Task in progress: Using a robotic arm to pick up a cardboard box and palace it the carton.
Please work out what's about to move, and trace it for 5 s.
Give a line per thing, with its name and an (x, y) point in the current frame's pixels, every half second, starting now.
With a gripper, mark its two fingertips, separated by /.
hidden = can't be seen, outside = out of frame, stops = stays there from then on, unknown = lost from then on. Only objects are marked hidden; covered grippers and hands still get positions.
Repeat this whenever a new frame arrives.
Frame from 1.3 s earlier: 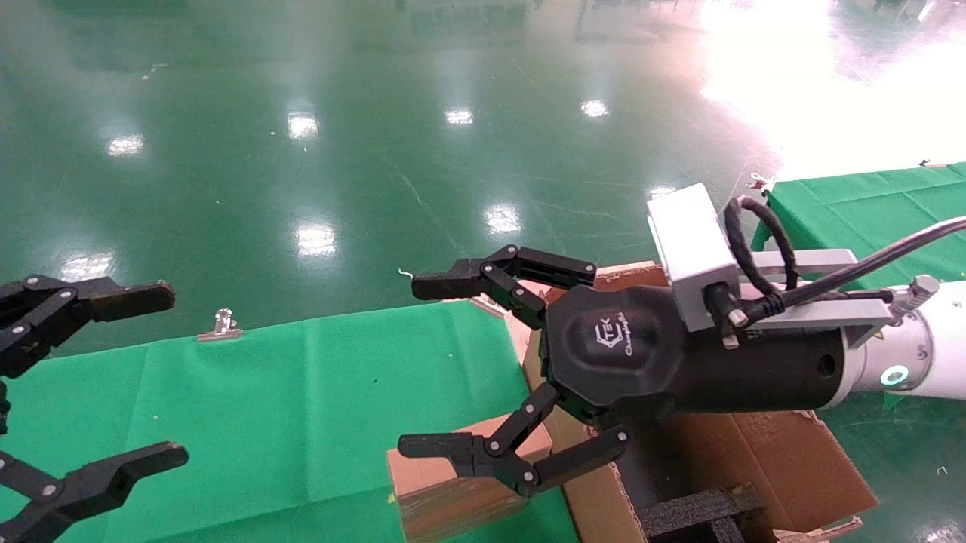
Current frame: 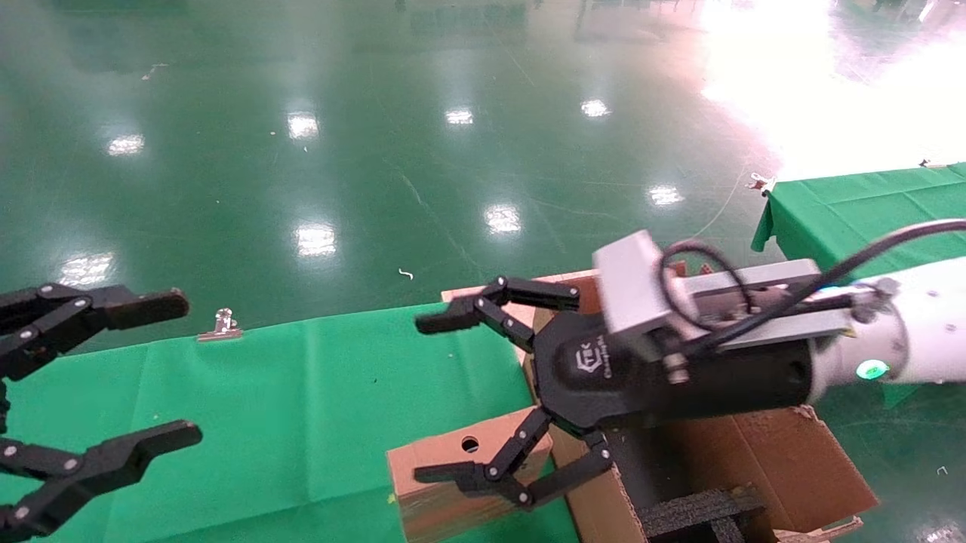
small cardboard box: (469, 477) (469, 477) (469, 477) (469, 477) (470, 477) (472, 478) (475, 441) (490, 284) (587, 258) (726, 316) (731, 332)
robot's left gripper: (78, 454)/(67, 330) (96, 420)/(88, 349) (102, 392)/(99, 372) (102, 385)/(101, 377) (101, 399)/(97, 364) (91, 433)/(81, 341) (72, 462)/(60, 326) (67, 469)/(55, 323) stops
robot's right gripper: (423, 473)/(419, 362) (460, 491)/(442, 406) (497, 492)/(468, 420) (511, 491)/(476, 426) (508, 489)/(475, 428) (500, 483)/(477, 440) (491, 426)/(481, 403) (506, 272)/(500, 250) (623, 244)/(619, 223) (749, 311)/(747, 292) (751, 325)/(752, 306)

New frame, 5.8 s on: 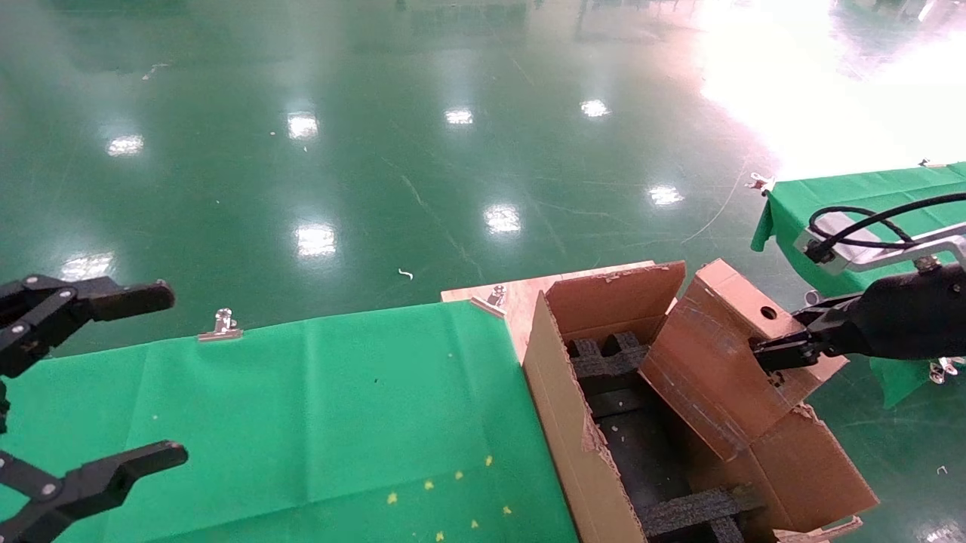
small cardboard box: (740, 359) (746, 362) (756, 371) (754, 378) (740, 382) (729, 389) (720, 401) (716, 414) (713, 423) stops
robot's right gripper: (747, 344)/(758, 335) (755, 345)/(768, 338) (765, 355)/(780, 350) (762, 360)/(776, 356) (749, 361)/(762, 358) (734, 369)/(747, 366) (725, 386)/(737, 383) (717, 406)/(728, 403) (715, 423)/(726, 420) (711, 430)/(722, 426) (709, 420)/(726, 415)

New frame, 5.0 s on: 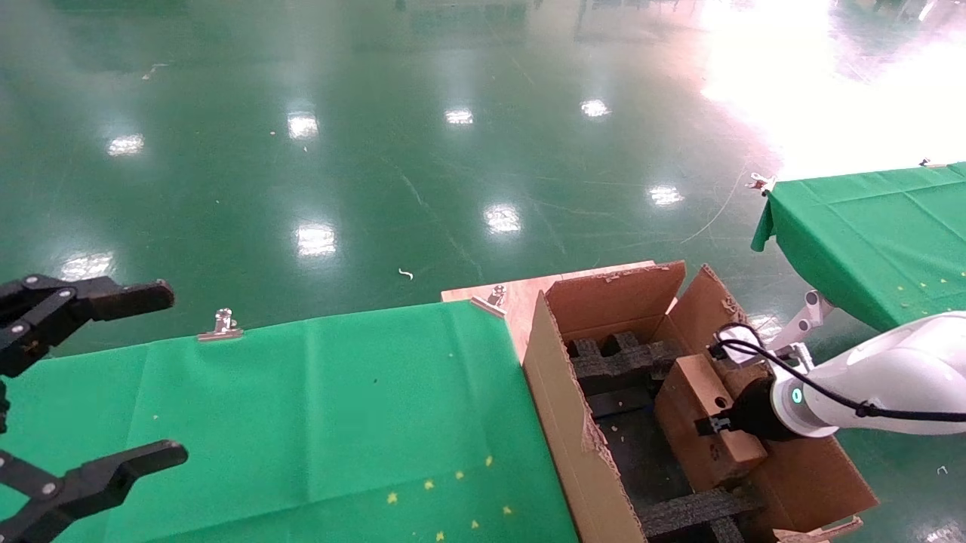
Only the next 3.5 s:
small cardboard box: (708, 425) (687, 433) stops
robot's right gripper: (709, 420)/(726, 415) (679, 364)/(713, 355) (590, 244)/(637, 237) (560, 239)/(610, 232) (498, 291)/(542, 269) (440, 343)/(475, 300) (402, 393)/(423, 315) (404, 436)/(409, 314)

